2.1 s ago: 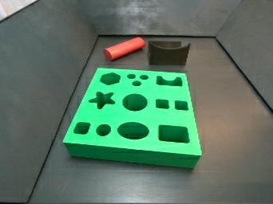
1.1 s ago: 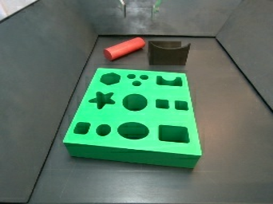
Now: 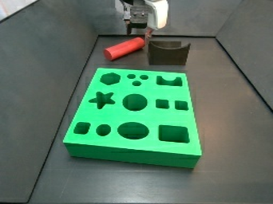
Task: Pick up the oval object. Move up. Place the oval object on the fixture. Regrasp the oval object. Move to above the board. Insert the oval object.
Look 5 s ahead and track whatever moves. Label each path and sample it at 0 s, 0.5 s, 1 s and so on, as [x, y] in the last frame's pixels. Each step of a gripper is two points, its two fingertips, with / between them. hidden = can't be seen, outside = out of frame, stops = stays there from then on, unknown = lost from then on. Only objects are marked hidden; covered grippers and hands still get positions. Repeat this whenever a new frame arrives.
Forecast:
red oval peg: [125, 49] [125, 49] [125, 49] [125, 49] [125, 49] [125, 48] [125, 40] [125, 25] [126, 12] [129, 3] [147, 4]
gripper: [147, 43]/[131, 35] [146, 48]/[131, 40] [144, 52]/[130, 44] [141, 51]/[133, 45] [141, 50]/[134, 46] [141, 50]/[134, 46] [142, 40]/[134, 37] [143, 27]/[135, 24] [143, 10]/[135, 7] [148, 0]/outside [165, 2]/[152, 2]

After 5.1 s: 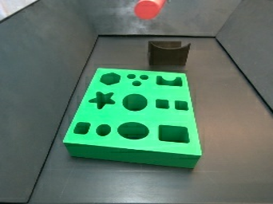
red oval peg: [151, 4] [161, 4] [166, 0] [169, 0] [171, 3] [172, 23] [171, 38] [170, 42] stops
gripper: [166, 2]/[152, 2] [167, 2]/[154, 3] [170, 2]/[158, 3] [176, 3]/[164, 3] [175, 17]/[163, 16] [173, 38]/[162, 38] [173, 51]/[163, 50] [181, 49]/[157, 49] [184, 32]/[159, 32] [179, 23]/[154, 22] [164, 23]/[138, 22]

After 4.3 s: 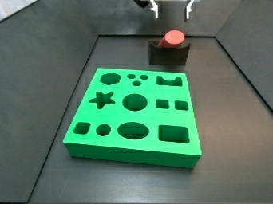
gripper: [186, 21]/[159, 21] [169, 23]/[143, 22] [156, 22]/[129, 22] [148, 38]/[122, 33] [145, 47]/[122, 37] [142, 49]/[126, 35] [139, 50]/[132, 31] [136, 51]/[136, 29] [145, 50]/[145, 28] [155, 51]/[155, 29] [163, 51]/[163, 29]

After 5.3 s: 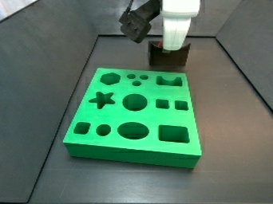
red oval peg: [170, 42] [170, 42] [170, 42] [170, 42] [170, 42] [170, 42] [170, 42] [170, 42] [171, 38] [172, 28] [173, 18]
gripper: [167, 51]/[166, 29] [172, 51]/[171, 29] [175, 51]/[174, 29] [175, 51]/[174, 29] [175, 51]/[174, 29] [175, 51]/[174, 29] [175, 51]/[174, 29] [175, 51]/[174, 29] [175, 51]/[174, 29] [175, 34]/[174, 24] [177, 16]/[176, 7]

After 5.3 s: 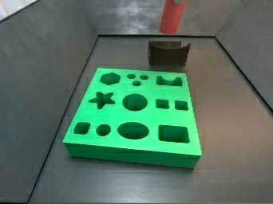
red oval peg: [174, 12] [173, 5] [163, 1] [138, 2] [119, 4] [118, 7] [122, 9] [123, 9] [125, 9] [126, 15] [124, 19]
gripper: [179, 3]/outside outside outside outside outside outside outside outside outside outside outside

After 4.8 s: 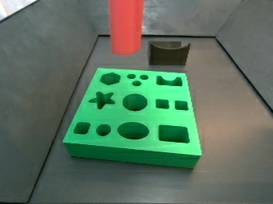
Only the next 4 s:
red oval peg: [126, 18] [120, 22] [119, 33] [124, 43] [131, 55] [138, 68] [140, 78] [138, 86] [137, 95]
gripper: outside outside outside [126, 16]/[128, 7] [142, 29]/[142, 19] [145, 56]/[147, 44] [142, 77]/[144, 63] [138, 87]/[141, 72] [139, 90]/[141, 75]

